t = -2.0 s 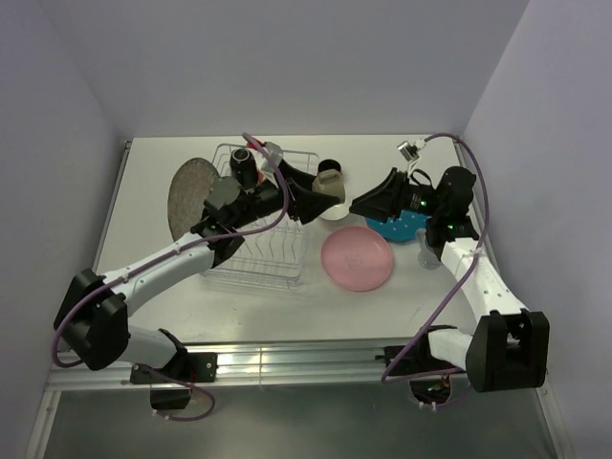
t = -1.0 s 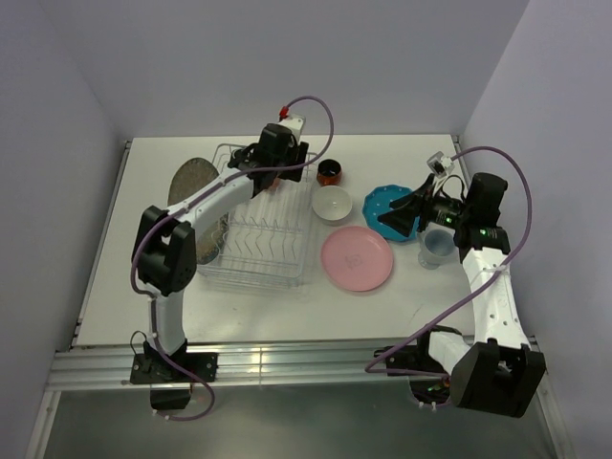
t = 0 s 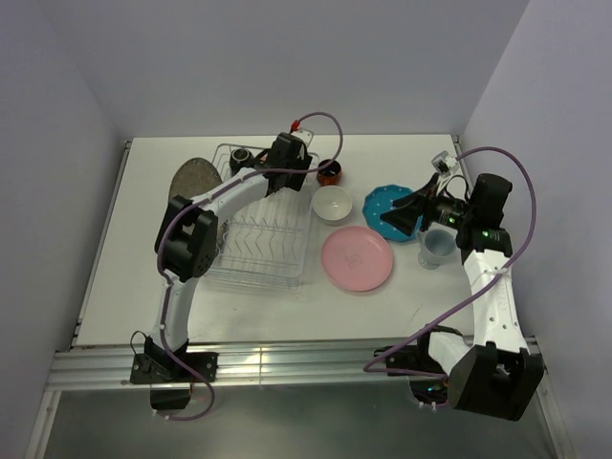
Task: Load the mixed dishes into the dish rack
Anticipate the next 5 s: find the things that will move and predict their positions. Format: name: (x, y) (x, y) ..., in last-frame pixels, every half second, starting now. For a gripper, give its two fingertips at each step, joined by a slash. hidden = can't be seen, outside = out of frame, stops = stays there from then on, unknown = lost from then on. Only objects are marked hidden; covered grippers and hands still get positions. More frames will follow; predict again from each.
robot's left gripper: (277, 172)/(296, 180) (279, 178)/(297, 186) (282, 174)/(300, 183) (282, 173)/(300, 183) (281, 172)/(303, 185) (279, 171)/(303, 185) (287, 160)/(312, 175) (277, 143)/(307, 158) (259, 190)/(288, 205) stops
robot's right gripper: (381, 214)/(393, 202) (382, 213)/(395, 201) (383, 213)/(396, 200) (384, 212)/(396, 200) (385, 211)/(397, 199) (386, 211)/(399, 198) (386, 211)/(399, 198) (389, 212)/(404, 200) (400, 221)/(421, 207) (430, 230)/(452, 216) (441, 245)/(456, 237)

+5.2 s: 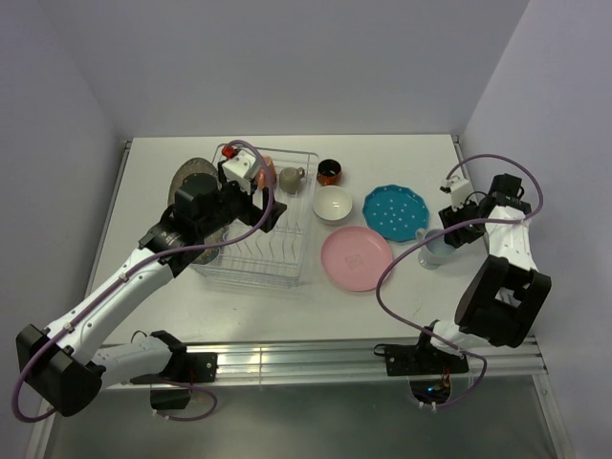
pale blue footed mug: (435, 249) (435, 249) (425, 241) (400, 218) (377, 203) (370, 204) (370, 193) (370, 182) (369, 180) (367, 181) (356, 194)
robot's left gripper: (257, 187)/(286, 205) (260, 188)/(287, 209) (274, 193)/(295, 218) (310, 196)/(318, 206) (335, 189)/(344, 194) (354, 199)/(359, 202) (354, 198)/(359, 202) (359, 197)/(359, 199) (358, 191)/(355, 191) (354, 190)/(352, 190) (344, 186)/(343, 187)
robot's right gripper: (445, 241)/(458, 234) (444, 243)/(449, 241) (442, 243)/(444, 242) (406, 218)/(407, 217) (385, 200)/(385, 201) (372, 206)/(373, 207) (374, 188)/(374, 188) (371, 181)/(371, 181) (371, 176)/(371, 176) (369, 177)/(369, 176) (369, 181)/(368, 177)

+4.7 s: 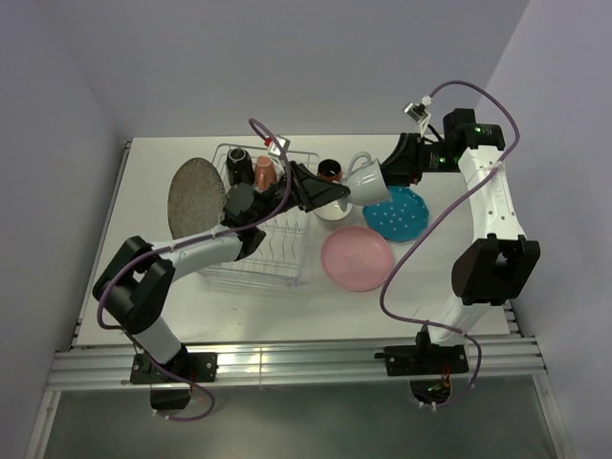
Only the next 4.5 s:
pale blue footed mug: (365, 183) (348, 204) (336, 286) (356, 339) (369, 328) stops
robot's left gripper: (350, 188)/(349, 189) (336, 184)/(336, 185) (327, 180)/(327, 180) (326, 197)/(326, 197) (313, 202)/(313, 202) (308, 202)/(308, 202) (301, 203)/(301, 203) (255, 208)/(282, 225) (217, 212)/(250, 225) (214, 210)/(248, 223)
robot's right gripper: (369, 180)/(368, 177) (373, 180)/(373, 174) (376, 185)/(375, 178) (371, 206)/(370, 201) (370, 213)/(370, 203) (371, 213)/(371, 203) (371, 215)/(371, 206) (377, 227)/(394, 211) (409, 207)/(443, 203) (429, 197)/(461, 205)

